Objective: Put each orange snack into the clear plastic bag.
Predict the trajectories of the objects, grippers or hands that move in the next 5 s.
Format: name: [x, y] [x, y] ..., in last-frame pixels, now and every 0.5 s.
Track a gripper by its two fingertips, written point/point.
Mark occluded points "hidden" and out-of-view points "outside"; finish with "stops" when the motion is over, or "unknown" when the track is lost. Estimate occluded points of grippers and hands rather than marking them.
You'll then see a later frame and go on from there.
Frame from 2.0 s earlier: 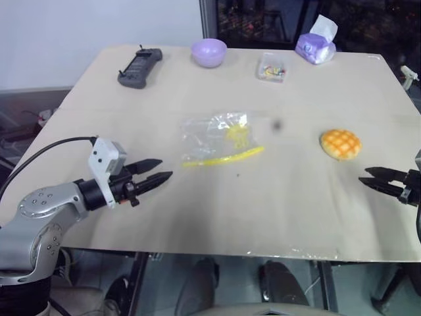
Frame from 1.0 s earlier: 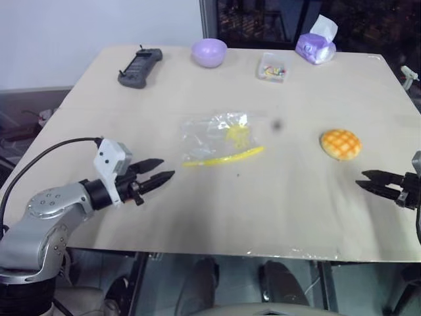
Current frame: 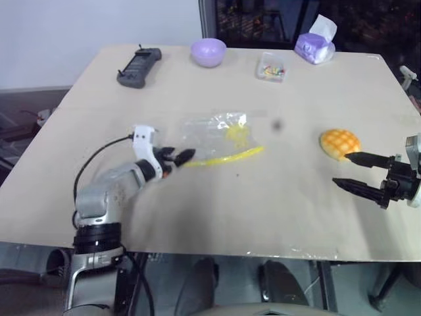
clear plastic bag with yellow zip: [219, 138] [221, 138] [228, 135] [232, 123] [234, 125] [232, 123] [228, 127] [222, 131] [215, 126] [218, 117] [221, 115]
round orange bun: [341, 144] [341, 144] [341, 144] [341, 144] [338, 143] [338, 143] [338, 143] [338, 143] [332, 141] stops
left gripper: [175, 149]/[195, 151] [192, 149]/[202, 145] [205, 148]/[208, 145] [218, 128]/[221, 126] [224, 125]/[226, 122] [224, 126]/[226, 123] [203, 110]/[210, 110] [176, 90]/[189, 92] [213, 110]/[225, 131] [212, 123]/[222, 139] [215, 124]/[219, 132]
right gripper: [344, 155]/[332, 179] [344, 156]/[332, 181] [338, 155]/[328, 183] [334, 152]/[324, 182] [284, 137]/[270, 165] [275, 133]/[270, 144] [270, 130]/[269, 133] [266, 122]/[266, 126] [254, 109]/[253, 112] [250, 106]/[249, 108] [249, 109]/[247, 111]

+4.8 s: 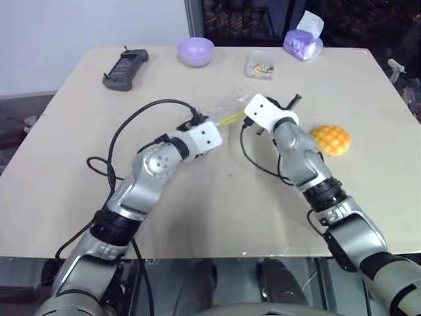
clear plastic bag with yellow zip: [220, 115] [222, 115] [225, 118] [231, 121] [235, 121] [236, 121] [239, 120] [243, 122] [246, 124] stops
round orange bun: [332, 141] [332, 141] [332, 141] [335, 142] [337, 142] [340, 145] [345, 146] [345, 146] [345, 146] [345, 146] [349, 147]
left gripper: [214, 123]/[220, 134] [216, 126]/[219, 131] [216, 127]/[218, 129] [217, 128]/[219, 130] [218, 130]/[220, 132] [219, 130]/[220, 132] [222, 130]/[223, 132] [227, 131]/[229, 133] [230, 132]/[232, 134] stops
right gripper: [248, 110]/[247, 113] [249, 107]/[248, 110] [256, 114]/[252, 124] [276, 119]/[266, 137] [310, 119]/[299, 135] [340, 125]/[325, 133] [300, 124]/[290, 128] [267, 122]/[260, 128] [265, 121]/[257, 133] [265, 115]/[257, 139] [274, 122]/[265, 151]

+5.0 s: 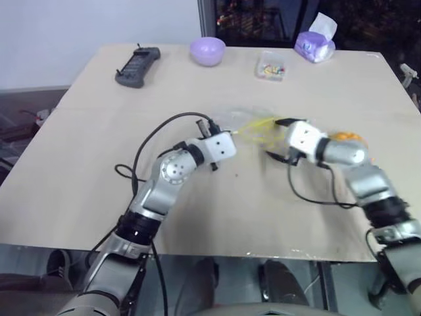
clear plastic bag with yellow zip: [249, 125] [251, 124] [251, 123] [252, 124] [253, 124] [258, 127] [261, 130] [264, 132] [266, 131] stops
round orange bun: [349, 147] [345, 147] [330, 137] [291, 135] [278, 145] [268, 137] [261, 133] [255, 134] stops
left gripper: [232, 132]/[233, 134] [232, 133]/[234, 135] [232, 133]/[234, 135] [232, 133]/[234, 135] [234, 132]/[235, 134] [241, 138]/[242, 140] [247, 141]/[248, 143] stops
right gripper: [274, 122]/[265, 151] [360, 141]/[338, 154] [342, 138]/[329, 146] [302, 138]/[296, 145] [289, 147]/[283, 154] [278, 139]/[271, 145] [274, 132]/[265, 138] [278, 126]/[263, 134] [311, 131]/[295, 149] [312, 122]/[306, 141] [303, 122]/[304, 129]

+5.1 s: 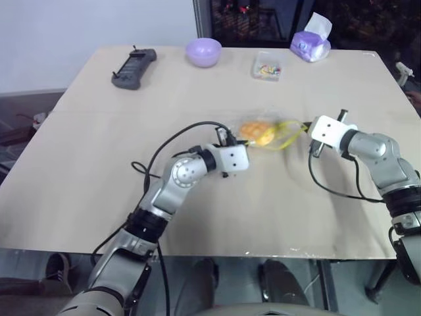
clear plastic bag with yellow zip: [267, 129] [274, 113] [270, 123] [273, 124] [275, 124] [275, 123] [276, 123] [276, 122] [272, 121] [252, 117] [247, 105]
round orange bun: [257, 133] [272, 120] [259, 128] [259, 128] [259, 128] [259, 128] [260, 128] [261, 127] [263, 128] [244, 125] [234, 114]
left gripper: [247, 140]/[248, 142] [243, 94]/[244, 97] [243, 112]/[245, 115] [245, 112]/[246, 115] [246, 112]/[247, 114] [246, 110]/[247, 113] [246, 109]/[247, 111] [248, 109]/[249, 112] [244, 103]/[245, 106] [224, 92]/[225, 95] [222, 71]/[223, 74]
right gripper: [303, 123]/[304, 126] [318, 80]/[318, 84] [309, 108]/[303, 126] [254, 106]/[253, 125] [246, 103]/[245, 119] [246, 107]/[245, 115] [245, 109]/[245, 113] [261, 105]/[261, 109] [286, 99]/[286, 104] [321, 95]/[320, 99] [339, 89]/[338, 93]

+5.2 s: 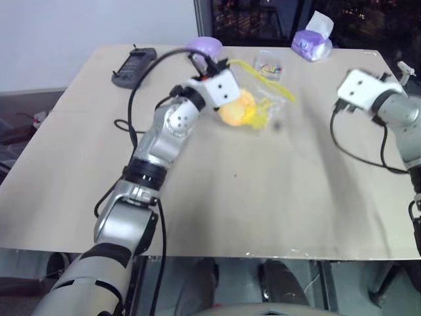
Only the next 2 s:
clear plastic bag with yellow zip: [251, 99] [259, 128] [258, 156] stops
round orange bun: [237, 108] [259, 127] [263, 152] stops
left gripper: [228, 60]/[230, 63] [237, 116]/[238, 119] [233, 151]/[235, 161] [209, 152]/[214, 166] [178, 157]/[185, 169]
right gripper: [341, 86]/[339, 90] [333, 103]/[320, 126] [307, 136]/[299, 158] [327, 145]/[317, 166] [356, 151]/[343, 170]

